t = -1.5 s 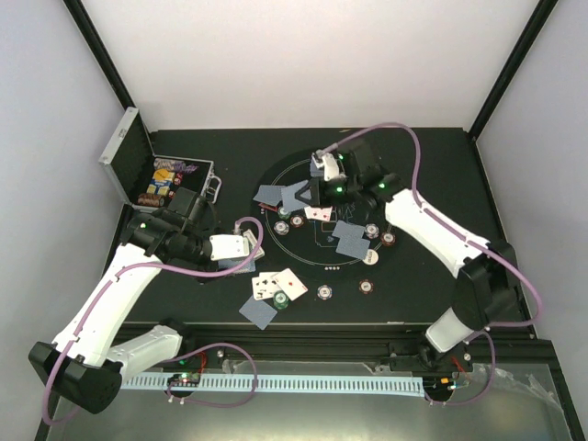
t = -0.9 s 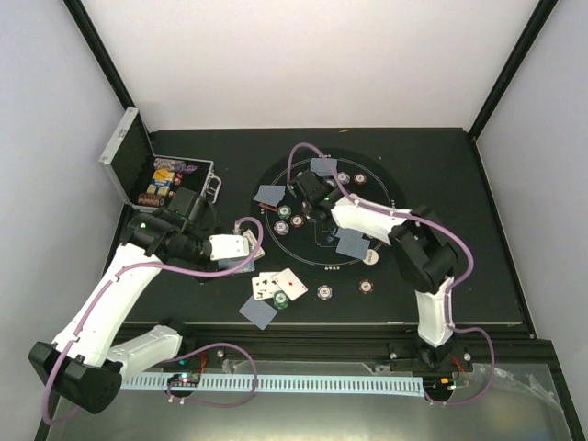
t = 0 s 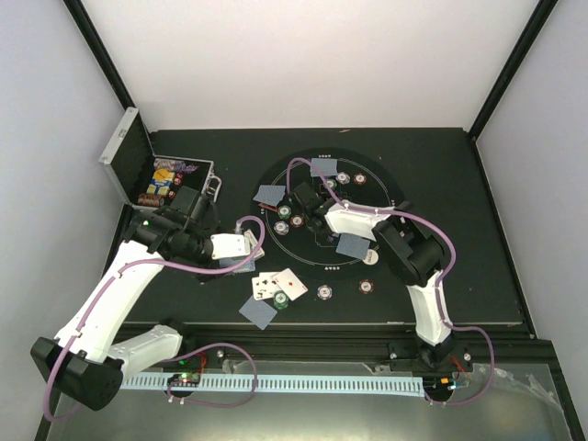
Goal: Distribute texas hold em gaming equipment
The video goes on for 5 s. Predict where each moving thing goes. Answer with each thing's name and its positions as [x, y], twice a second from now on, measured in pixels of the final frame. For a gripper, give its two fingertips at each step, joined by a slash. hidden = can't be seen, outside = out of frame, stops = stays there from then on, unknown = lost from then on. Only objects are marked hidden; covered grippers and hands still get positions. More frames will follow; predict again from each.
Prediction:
blue-backed playing card: [348, 232] [348, 232] [348, 232] [348, 232] [348, 232] hidden hidden hidden [348, 248] stops
blue-backed playing card: [353, 246] [353, 246] [353, 246] [353, 246] [353, 246] [351, 250] [350, 255] [355, 260] stops
right gripper: [311, 227]/[316, 231] [317, 225]/[322, 229] [322, 224]/[328, 226] [332, 213]/[335, 216] [334, 214]/[336, 219] [331, 225]/[335, 234] [328, 235]/[334, 249] [334, 232]/[339, 249] [329, 218]/[336, 236] [327, 218]/[334, 237] [324, 218]/[331, 238]

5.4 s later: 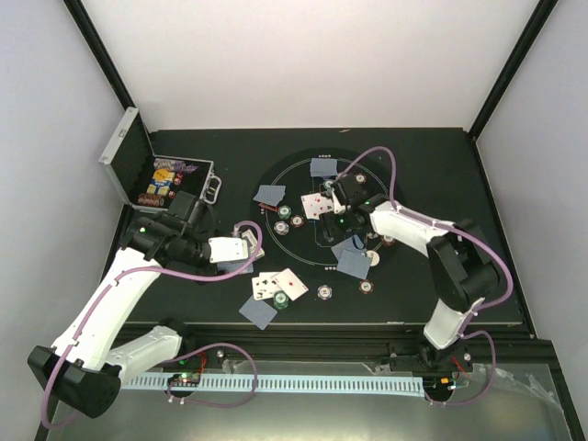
blue-backed playing card: [235, 260] [237, 259] [238, 259] [240, 257] [241, 254] [243, 252] [244, 252] [248, 251] [266, 244] [310, 219] [351, 196]
right gripper: [322, 219]/[328, 239] [283, 230]/[285, 243] [256, 247]/[258, 257] [249, 249]/[251, 258] [254, 249]/[255, 255] [259, 249]/[260, 253] [260, 249]/[261, 253] [263, 249]/[264, 253] [278, 242]/[279, 246] [320, 217]/[320, 220] [360, 194]/[361, 197]

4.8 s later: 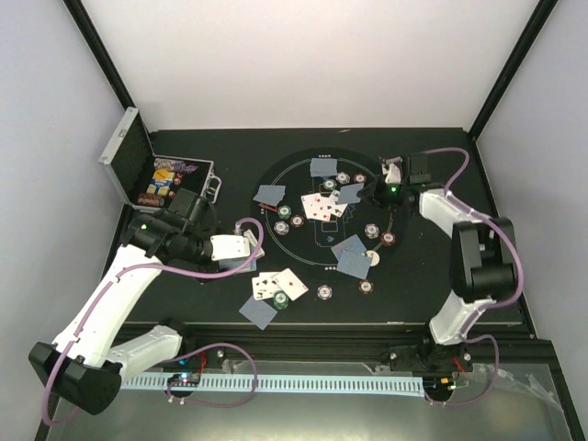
blue-backed playing card: [239, 259] [239, 259] [237, 260] [237, 260] [237, 260] [238, 259] [240, 257] [249, 253] [258, 247] [290, 222] [345, 193]
right gripper: [357, 192]/[358, 196] [365, 197]/[366, 201] [354, 188]/[358, 199] [278, 226]/[281, 238] [255, 243]/[257, 255] [248, 249]/[250, 258] [253, 250]/[254, 255] [260, 247]/[261, 250] [265, 240]/[266, 244] [293, 217]/[294, 220] [348, 189]/[349, 193]

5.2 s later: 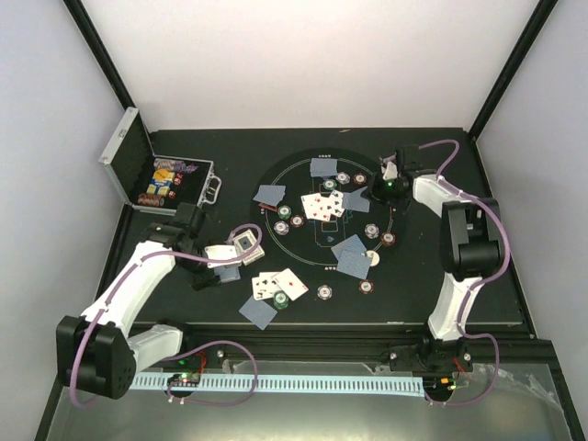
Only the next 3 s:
left gripper: [217, 260]/[220, 284] [220, 260]/[223, 284] [220, 265]/[226, 290] [224, 236]/[230, 261] [225, 225]/[234, 236] [219, 223]/[227, 238] [215, 215]/[222, 231]
right gripper: [361, 193]/[362, 197] [361, 197]/[362, 200] [365, 177]/[366, 190] [379, 177]/[379, 194] [405, 206]/[412, 207] [405, 213]/[412, 207] [403, 210]/[410, 202]

